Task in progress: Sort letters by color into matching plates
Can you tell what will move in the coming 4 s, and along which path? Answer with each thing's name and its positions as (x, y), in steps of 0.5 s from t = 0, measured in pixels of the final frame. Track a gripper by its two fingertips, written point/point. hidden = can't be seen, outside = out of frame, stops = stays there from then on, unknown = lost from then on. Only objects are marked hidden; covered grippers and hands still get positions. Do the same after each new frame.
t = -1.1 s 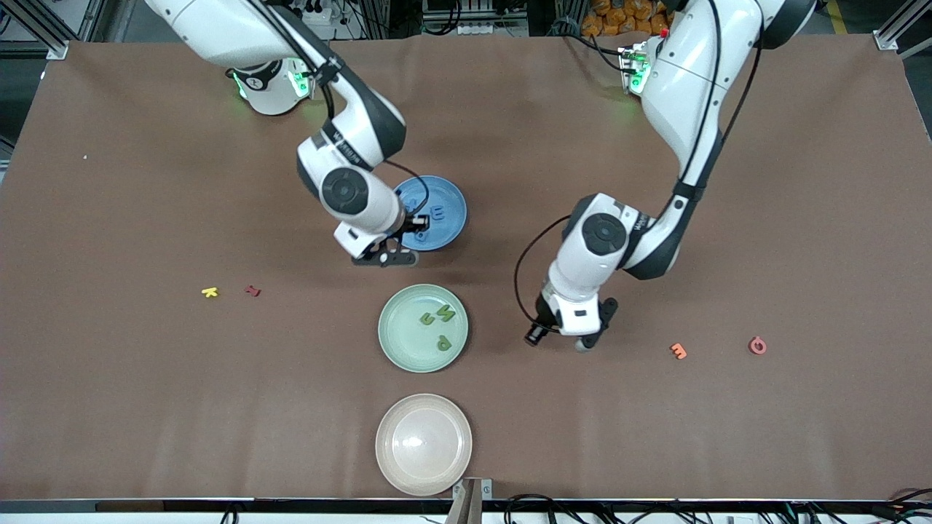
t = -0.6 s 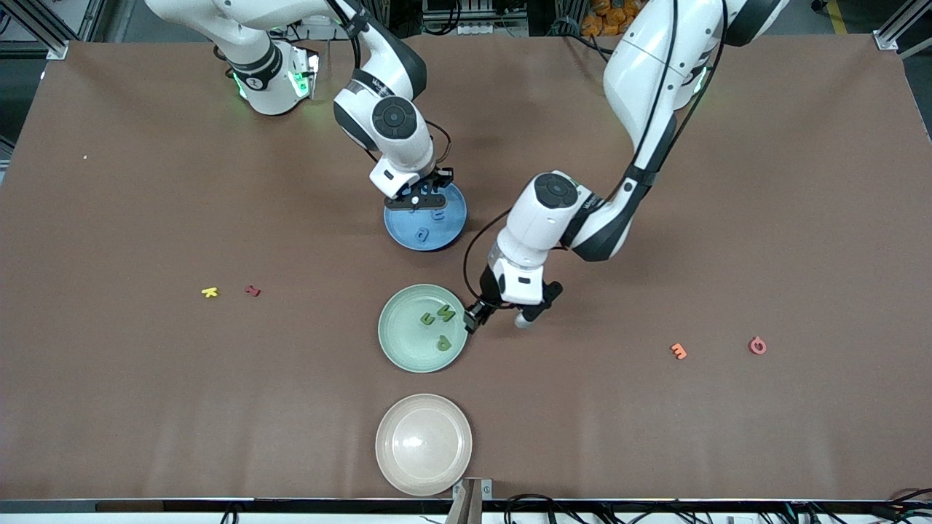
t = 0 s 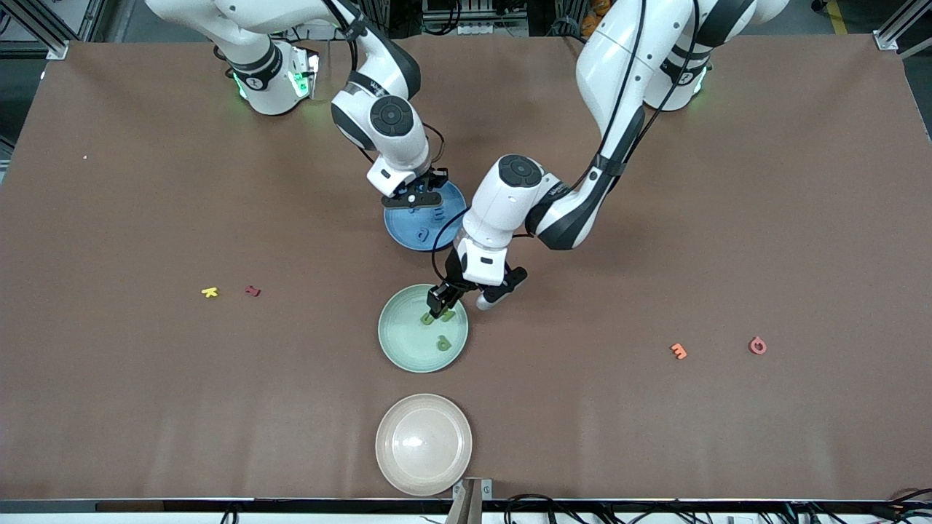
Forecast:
robot's left gripper: (434, 315)/(446, 306) (469, 329)/(495, 305) (580, 340)/(611, 317) (685, 316)/(722, 298) (690, 275)/(727, 261) (703, 252)/(740, 240) (722, 247)/(764, 238) (777, 229)/(832, 223) (806, 211)/(865, 209)
robot's right gripper: (416, 191)/(430, 190) (407, 196)/(433, 195) (402, 195)/(440, 194) (381, 205)/(425, 202) (273, 221)/(326, 220) (162, 238)/(217, 239) (78, 221)/(137, 222) (68, 217)/(128, 216) (105, 210)/(163, 207)

